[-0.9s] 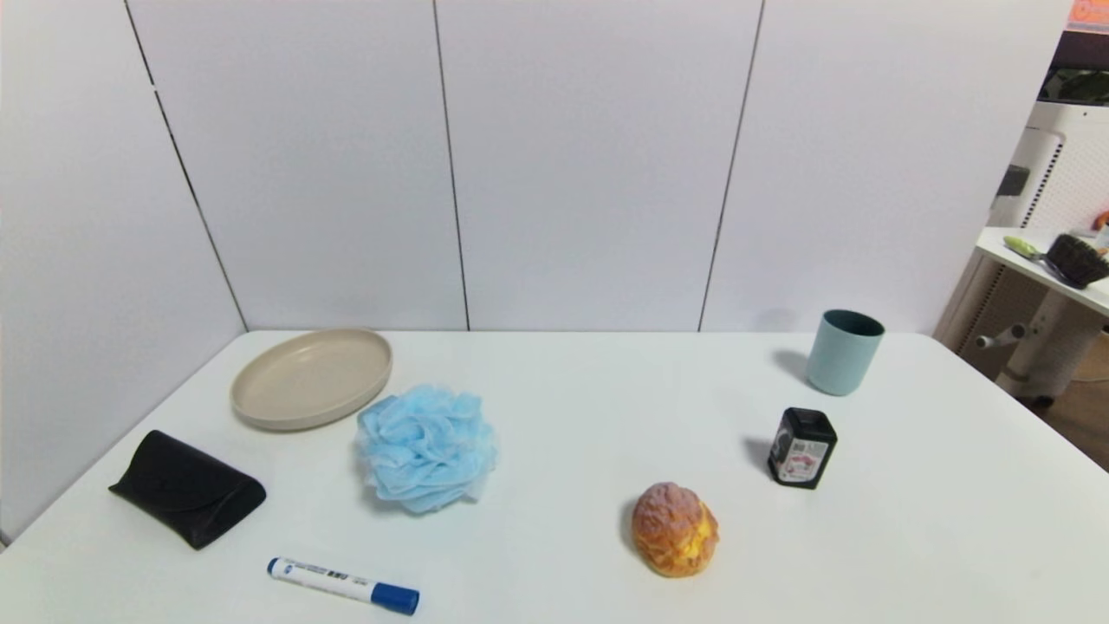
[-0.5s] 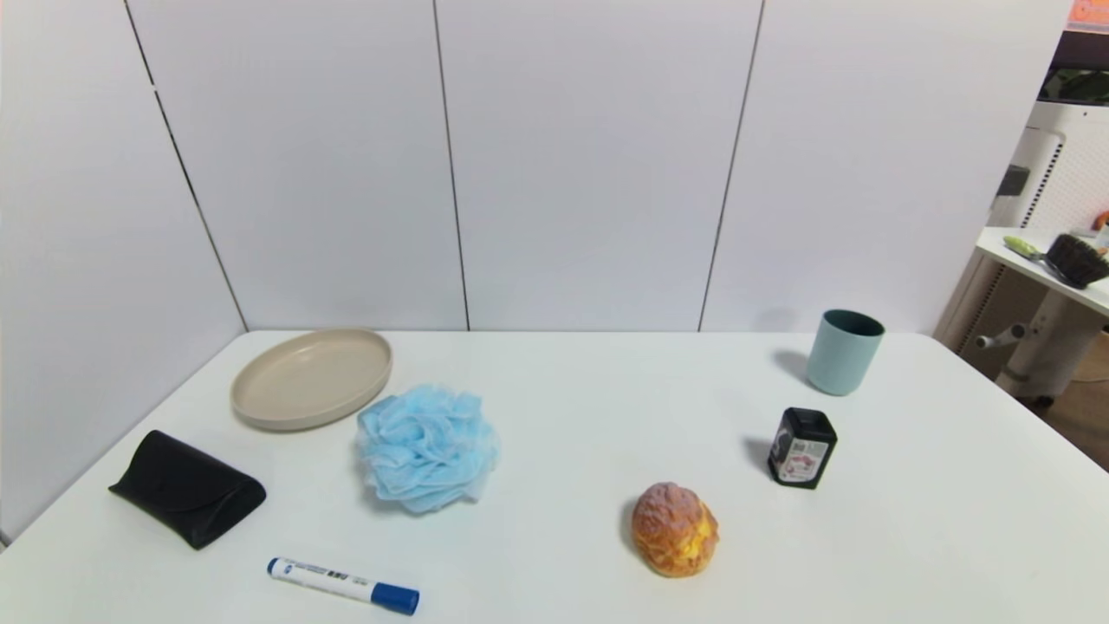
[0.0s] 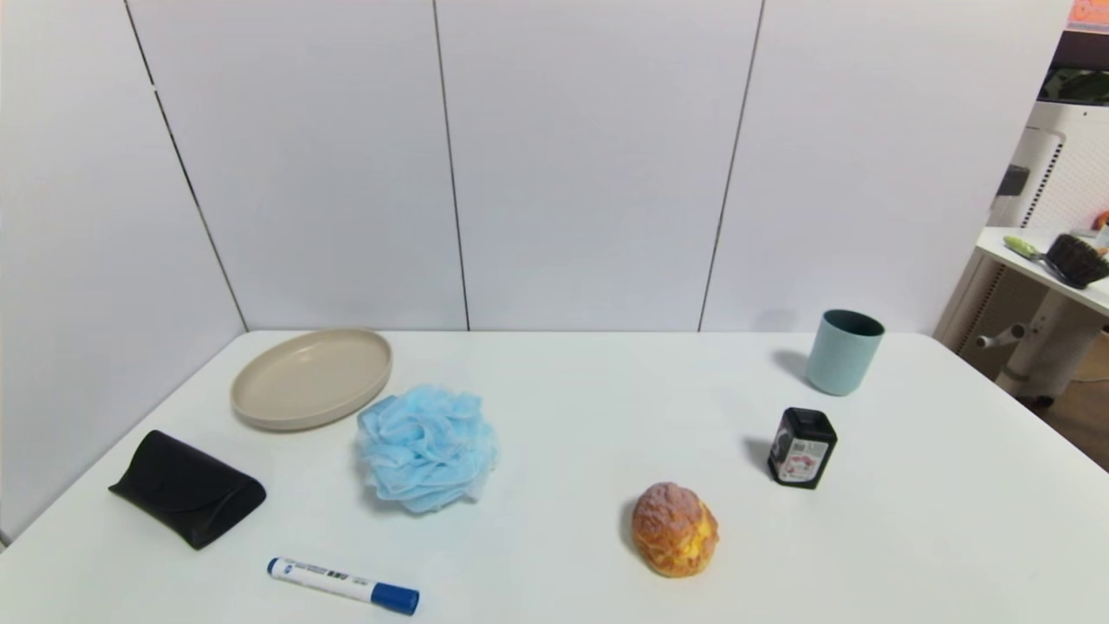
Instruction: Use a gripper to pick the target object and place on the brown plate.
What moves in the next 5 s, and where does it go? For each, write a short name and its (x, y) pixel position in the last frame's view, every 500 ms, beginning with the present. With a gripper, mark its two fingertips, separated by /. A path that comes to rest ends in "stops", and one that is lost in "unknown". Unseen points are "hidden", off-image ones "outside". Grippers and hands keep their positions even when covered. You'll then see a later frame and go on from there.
blue bath pouf: (426, 449) (426, 449) (426, 449) (426, 449) (426, 449) (426, 449) (427, 451) (429, 455) (432, 452) (397, 368) (367, 333)
robot's left gripper: outside outside (161, 392)/(248, 462) (343, 366)/(382, 442) (392, 376)/(432, 440) (416, 383)/(454, 441) (423, 403)/(460, 458) (428, 423)/(455, 463) (441, 429)/(451, 443) (420, 346)/(429, 355) (330, 267)/(340, 273)

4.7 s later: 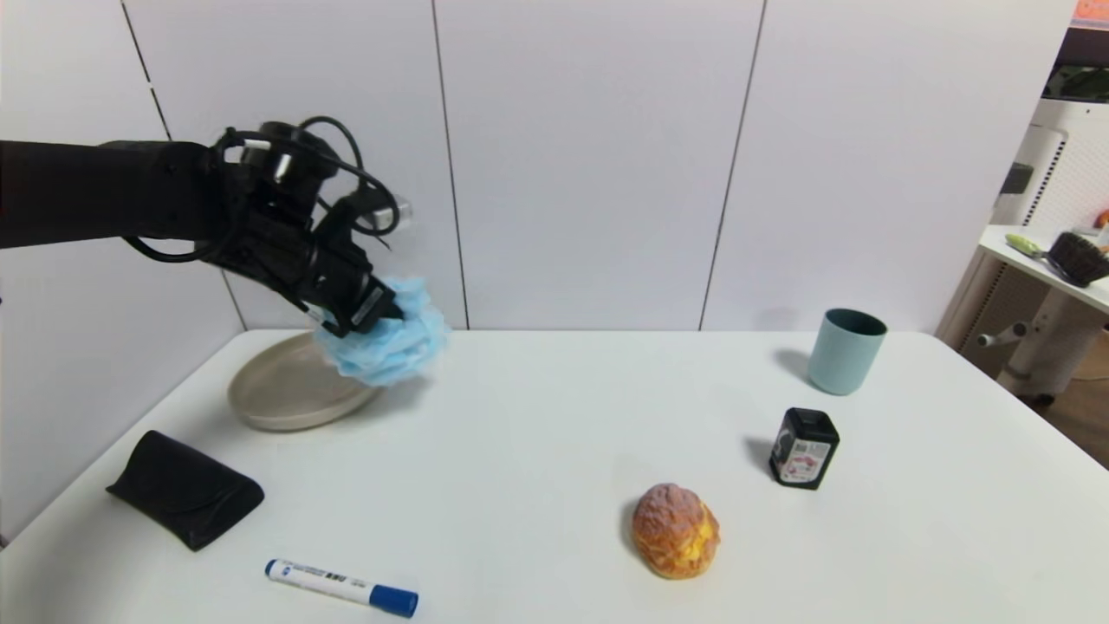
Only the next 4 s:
blue bath pouf: (381, 331) (360, 335) (338, 338) stops
robot's left gripper: (391, 304)/(400, 312) (315, 269)/(325, 274) (300, 270)/(335, 289) (269, 277)/(319, 304) (175, 353)/(250, 393) (77, 551)/(183, 602) outside outside outside

